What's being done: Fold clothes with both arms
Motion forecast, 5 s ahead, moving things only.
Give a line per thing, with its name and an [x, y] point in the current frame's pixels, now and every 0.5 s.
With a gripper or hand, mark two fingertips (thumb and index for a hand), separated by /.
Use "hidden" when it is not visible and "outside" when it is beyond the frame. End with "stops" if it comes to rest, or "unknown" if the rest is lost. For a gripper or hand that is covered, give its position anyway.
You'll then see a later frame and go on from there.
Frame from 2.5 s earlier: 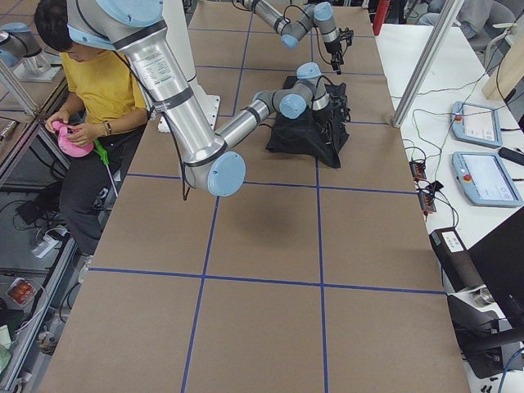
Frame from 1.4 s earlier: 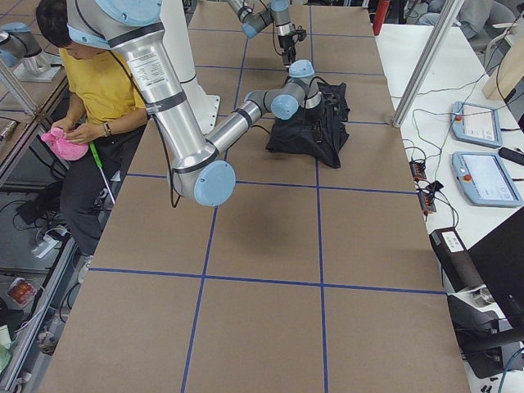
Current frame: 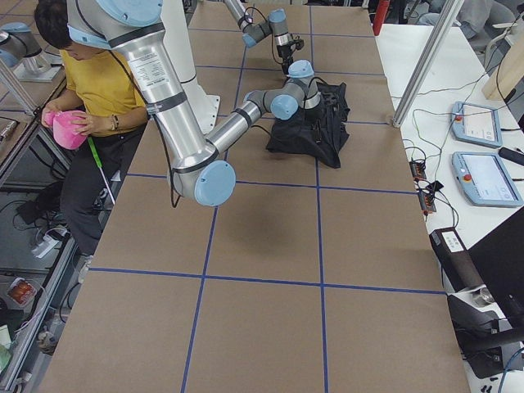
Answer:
black garment: [309, 123] [309, 122] [309, 122] [309, 121] [310, 106] [321, 102] [332, 99] [332, 98] [330, 98] stops
pink plush toy: [69, 129] [71, 125] [73, 122] [75, 119] [81, 111] [82, 112] [83, 114] [84, 114] [81, 114] [75, 116] [71, 118]
hand on the left: [56, 112]/[47, 124] [57, 110]/[50, 121] [58, 107]/[53, 118] [60, 105]/[56, 115] [65, 102]/[62, 112] [66, 101]/[64, 110] [67, 101]/[65, 108] [69, 100]/[68, 107] [66, 103]/[66, 113] [61, 110]/[61, 121] [58, 116]/[59, 128]
hand on the right: [79, 115]/[71, 114] [83, 116]/[75, 117] [87, 118]/[79, 120] [92, 120]/[83, 123] [92, 119]/[83, 124] [95, 117]/[86, 121] [98, 114]/[89, 118] [99, 115]/[90, 121] [97, 113]/[89, 122] [93, 110]/[87, 119] [90, 107]/[86, 117]
robot's left gripper: [292, 79]/[290, 82] [291, 80]/[289, 82] [290, 81]/[289, 82] [288, 78]/[288, 78] [306, 66]/[305, 66] [336, 64]/[336, 64] [352, 57]/[350, 60] [349, 47]/[343, 55] [346, 46]/[340, 54] stops
robot's right gripper: [320, 129]/[320, 144] [320, 129]/[320, 144] [320, 129]/[320, 144] [320, 129]/[319, 144] [318, 127]/[318, 142] [315, 126]/[316, 141] [314, 126]/[314, 141] [323, 115]/[323, 130] [327, 111]/[325, 125] [321, 116]/[319, 129] [321, 118]/[319, 129]

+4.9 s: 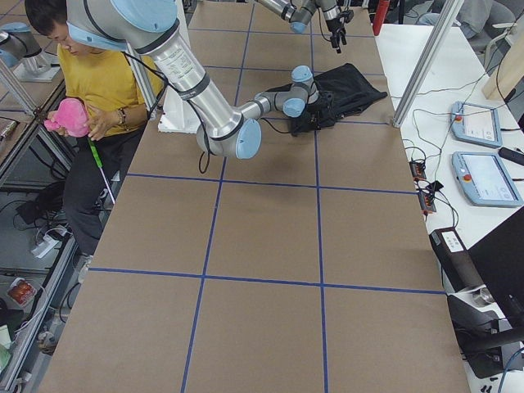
black garment: [328, 97] [328, 97] [326, 98] [323, 99] [311, 104] [308, 105] stops
pink plush toy: [70, 118] [80, 119] [83, 123] [84, 129] [88, 123] [88, 113] [87, 103] [91, 107] [96, 117] [97, 123] [94, 126]
hand on the left: [56, 116]/[57, 129] [65, 114]/[65, 125] [68, 118]/[65, 128] [70, 124]/[65, 133] [72, 109]/[68, 117] [71, 100]/[69, 108] [69, 90]/[69, 101] [78, 94]/[77, 104] [91, 103]/[88, 113] [94, 111]/[90, 121] [87, 118]/[85, 130]
hand on the right: [90, 107]/[86, 117] [92, 107]/[88, 115] [92, 111]/[87, 115] [93, 115]/[85, 115] [102, 117]/[95, 121] [102, 110]/[92, 118] [100, 103]/[89, 113] [103, 108]/[92, 118] [108, 118]/[99, 127] [108, 122]/[100, 129] [104, 119]/[96, 124]
robot's right gripper: [321, 118]/[318, 129] [321, 119]/[319, 126] [321, 119]/[321, 120] [309, 118]/[309, 118] [281, 118]/[281, 119] [280, 119]/[279, 121] [286, 111]/[285, 123] [278, 99]/[282, 110] [273, 102]/[282, 110] [263, 113]/[273, 119] [265, 116]/[273, 119]

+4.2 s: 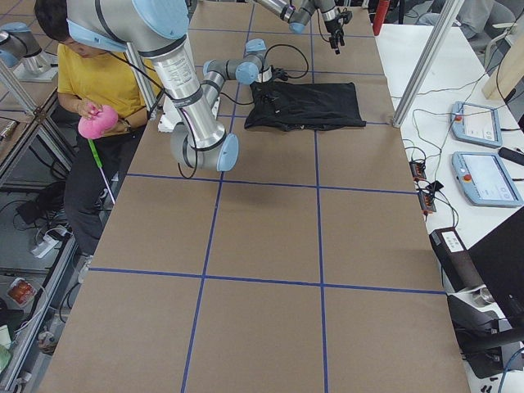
pink plush toy: [98, 122] [95, 125] [92, 127] [90, 126] [90, 123] [89, 119] [88, 116] [87, 114] [86, 113] [86, 109] [86, 105]
hand on the left: [97, 107]/[93, 117] [90, 115]/[88, 125] [83, 122]/[83, 134] [80, 121]/[80, 132] [80, 112]/[81, 122] [80, 104]/[81, 112] [78, 105]/[79, 113] [75, 108]/[77, 118] [73, 111]/[75, 122] [72, 106]/[74, 116] [72, 98]/[72, 107]
hand on the right: [111, 123]/[102, 131] [107, 120]/[98, 127] [103, 118]/[95, 122] [101, 116]/[93, 120] [101, 113]/[92, 118] [101, 111]/[92, 117] [98, 107]/[89, 112] [94, 104]/[85, 107] [91, 100]/[81, 102] [92, 97]/[83, 99] [95, 94]/[86, 97]
robot's right gripper: [267, 110]/[277, 116] [262, 114]/[272, 119] [266, 116]/[273, 119] [266, 117]/[272, 119] [269, 118]/[272, 118] [270, 117]/[272, 118] [272, 115]/[272, 115] [269, 123]/[269, 123] [256, 127]/[258, 128] [263, 119]/[268, 126] [276, 106]/[279, 118]

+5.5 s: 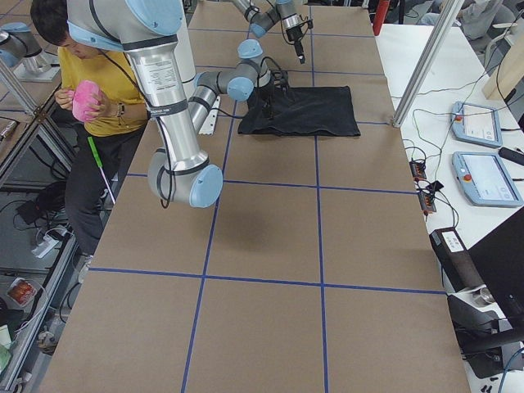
pink plush toy: [86, 101] [87, 102] [88, 104] [89, 106] [88, 108] [90, 111] [95, 114] [96, 114] [97, 114] [97, 113] [92, 110]
hand on the left: [72, 92]/[71, 99] [71, 96]/[70, 104] [71, 101]/[68, 109] [69, 105]/[68, 115] [65, 108]/[70, 122] [70, 104]/[74, 117] [79, 96]/[80, 105] [83, 97]/[83, 105] [86, 98]/[85, 106] [86, 103]/[86, 110] [79, 112]/[83, 121]
hand on the right: [98, 92]/[89, 96] [103, 96]/[94, 103] [108, 101]/[99, 111] [111, 104]/[102, 114] [108, 99]/[99, 107] [109, 103]/[101, 112] [113, 111]/[105, 124] [112, 111]/[105, 123] [112, 110]/[105, 122] [108, 106]/[100, 115] [98, 97]/[87, 96]
robot's left gripper: [305, 62]/[304, 64] [271, 75]/[271, 77] [251, 84]/[252, 86] [247, 88]/[247, 89] stops
robot's right gripper: [273, 103]/[272, 119] [271, 111]/[268, 129] [270, 111]/[267, 129] [270, 110]/[267, 128] [269, 110]/[266, 128] [265, 110]/[261, 127] [261, 106]/[253, 122] [264, 110]/[254, 123] [261, 115]/[251, 128] stops

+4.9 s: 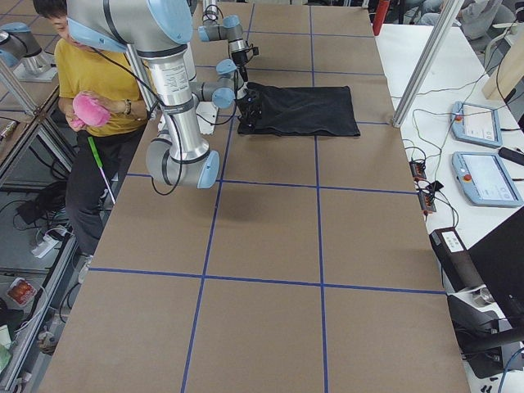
black garment: [300, 111] [301, 110] [301, 109] [300, 109] [295, 111] [290, 113] [287, 114] [290, 114] [294, 114] [297, 114] [299, 115]
pink plush toy: [91, 110] [99, 110] [105, 119] [107, 127] [102, 122] [97, 117] [92, 115] [89, 119] [89, 117] stops
hand on the left: [77, 115]/[83, 124] [87, 97]/[86, 106] [90, 102]/[89, 113] [89, 115]/[90, 127] [83, 112]/[85, 123] [78, 110]/[80, 119] [73, 108]/[75, 115] stops
hand on the right: [96, 96]/[84, 93] [111, 105]/[102, 107] [122, 113]/[115, 117] [126, 116]/[120, 122] [115, 110]/[108, 117] [104, 105]/[96, 113] [97, 99]/[87, 106] [97, 94]/[87, 95] [96, 96]/[85, 101] [95, 99]/[84, 107] [98, 102]/[87, 112]
robot's left gripper: [247, 90]/[247, 90] [247, 90]/[247, 90] [247, 90]/[247, 90] [244, 84]/[244, 84] [237, 72]/[237, 72] [241, 74]/[241, 74] [257, 72]/[257, 72] [283, 73]/[283, 73] [306, 79]/[306, 79] [316, 88]/[316, 88] [318, 91]/[318, 91]
robot's right gripper: [260, 118]/[253, 128] [259, 122]/[258, 123] [263, 120]/[262, 121] [255, 115]/[254, 116] [232, 108]/[231, 109] [245, 107]/[244, 108] [264, 104]/[264, 105] [277, 105]/[276, 106] [285, 107]/[285, 108] [293, 109]/[292, 110] [301, 113]/[301, 114]

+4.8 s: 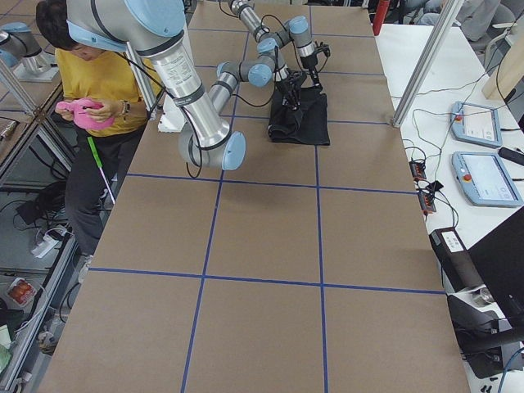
black garment: [299, 115] [299, 115] [299, 115] [300, 116] [299, 117] [304, 118] [309, 120] [315, 121] stops
pink plush toy: [88, 114] [93, 116] [97, 119] [95, 118] [76, 111] [84, 114] [96, 117] [108, 121] [103, 141] [96, 164] [89, 187]
green-handled stick: [101, 170] [101, 170] [101, 170] [101, 170] [101, 170] [99, 171] [98, 172] [97, 173] [69, 216] [37, 263] [6, 310]
hand on the left: [68, 106]/[72, 114] [75, 108]/[77, 119] [83, 109]/[83, 123] [83, 108]/[80, 123] [62, 98]/[56, 109] [69, 111]/[63, 121] [79, 127]/[73, 136] [89, 142]/[83, 151] [66, 192]/[60, 202] [38, 245]/[34, 257] [11, 299]/[7, 312]
hand on the right: [95, 101]/[84, 111] [101, 103]/[92, 115] [108, 106]/[100, 120] [109, 107]/[102, 123] [97, 105]/[90, 122] [104, 109]/[95, 127] [113, 115]/[102, 133] [123, 120]/[110, 139] [118, 136]/[106, 152] [111, 153]/[100, 166] [104, 171]/[95, 180]
robot's left gripper: [318, 90]/[318, 90] [319, 92]/[319, 93] [322, 90]/[323, 93] [327, 72]/[325, 79] [324, 66]/[321, 73] stops
robot's right gripper: [298, 111]/[298, 112] [302, 114]/[302, 115] [311, 115]/[309, 119] [312, 102]/[306, 114] [293, 102]/[290, 112] [295, 109]/[295, 109] [315, 111]/[315, 111] [343, 119]/[343, 119] [348, 113]/[348, 113] [334, 107]/[334, 109] [318, 100]/[318, 105]

